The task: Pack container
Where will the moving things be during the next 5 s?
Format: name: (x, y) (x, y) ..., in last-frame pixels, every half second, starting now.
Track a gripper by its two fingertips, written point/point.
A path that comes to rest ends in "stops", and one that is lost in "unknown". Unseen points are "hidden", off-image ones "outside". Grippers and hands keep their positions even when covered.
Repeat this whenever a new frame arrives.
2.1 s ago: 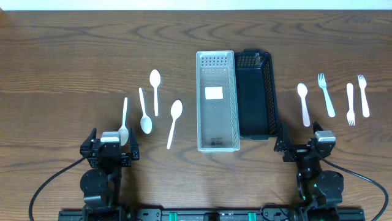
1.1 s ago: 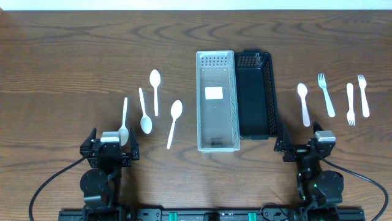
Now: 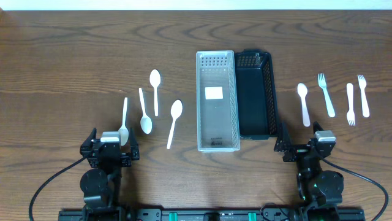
robot's right gripper: (282, 122)/(313, 122) (282, 122)/(313, 122) (286, 118)/(319, 118) (322, 106)/(364, 111) (317, 79)/(354, 79) (311, 82)/(344, 81) (299, 96)/(328, 99) (294, 93)/(323, 95) (287, 94)/(315, 93) (286, 99)/(313, 98) (288, 98)/(314, 98)

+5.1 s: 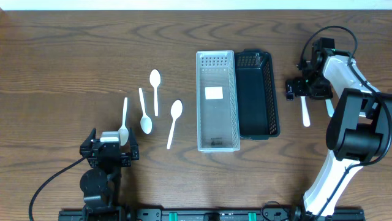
white plastic spoon: (304, 104) (304, 104) (304, 104) (304, 104) (307, 88) (290, 64) (254, 82) (248, 101) stops
robot's right gripper: (288, 98)/(314, 98) (288, 98)/(313, 98) (298, 98)/(305, 99) (302, 101)/(303, 101) (309, 88)/(310, 88) (286, 54)/(287, 54) (253, 74)/(254, 74) (242, 81)/(271, 82) (308, 74)/(339, 76) (312, 92)/(340, 87) (311, 97)/(338, 92)

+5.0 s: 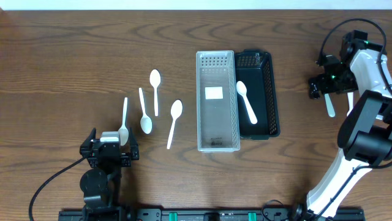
pale mint plastic fork: (326, 95) (326, 95) (326, 95) (323, 96) (325, 94) (303, 95) (280, 96) (257, 97) stops
robot's right gripper: (311, 97)/(338, 92) (309, 102)/(335, 99) (310, 101)/(336, 97) (320, 99)/(326, 98) (325, 94)/(326, 94) (297, 58)/(298, 58) (264, 68)/(267, 68) (247, 78)/(273, 79) (309, 76)/(341, 75) (341, 88)/(372, 92) (335, 95)/(364, 97)

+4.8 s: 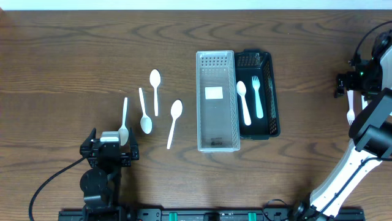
white plastic fork: (350, 105) (350, 105) (350, 105) (350, 105) (350, 105) (356, 93) (353, 77) (305, 62) (265, 65) (249, 93) (248, 93)
robot's right gripper: (336, 96)/(366, 99) (335, 97)/(364, 99) (333, 99)/(360, 102) (332, 101)/(360, 104) (334, 103)/(357, 105) (347, 106)/(348, 106) (360, 71)/(361, 71) (299, 49)/(300, 49) (261, 66)/(263, 66) (251, 73)/(272, 73) (332, 76)/(363, 79)

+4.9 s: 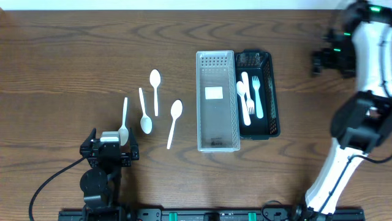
white plastic fork: hidden hidden (364, 96) (363, 96) (363, 96) (359, 89) (351, 77) (344, 66) (312, 60) (264, 57) (251, 59)
robot's right gripper: (316, 76)/(347, 78) (361, 84)/outside (360, 86)/(391, 88) (351, 96)/(378, 98) (352, 96)/(380, 98) (352, 97)/(378, 98) (365, 96)/(366, 96) (359, 75)/(360, 75) (290, 52)/(291, 53) (253, 56)/(256, 56) (249, 57)/(252, 57)

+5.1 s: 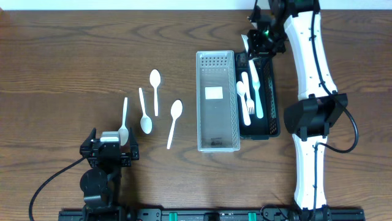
white plastic fork: (251, 60) (250, 116) stops
robot's left gripper: (96, 130)/(130, 129) (96, 130)/(130, 129) (96, 130)/(130, 129) (96, 130)/(130, 129) (96, 130)/(130, 129) (96, 130)/(130, 129) (101, 130)/(133, 128) (104, 108)/(136, 106) (121, 105)/(151, 102) (138, 107)/(168, 110) (151, 112)/(179, 113)
robot's right gripper: (248, 58)/(251, 58) (252, 77)/(263, 77) (272, 74)/(300, 76) (362, 67)/outside (387, 70)/outside (376, 79)/outside stops

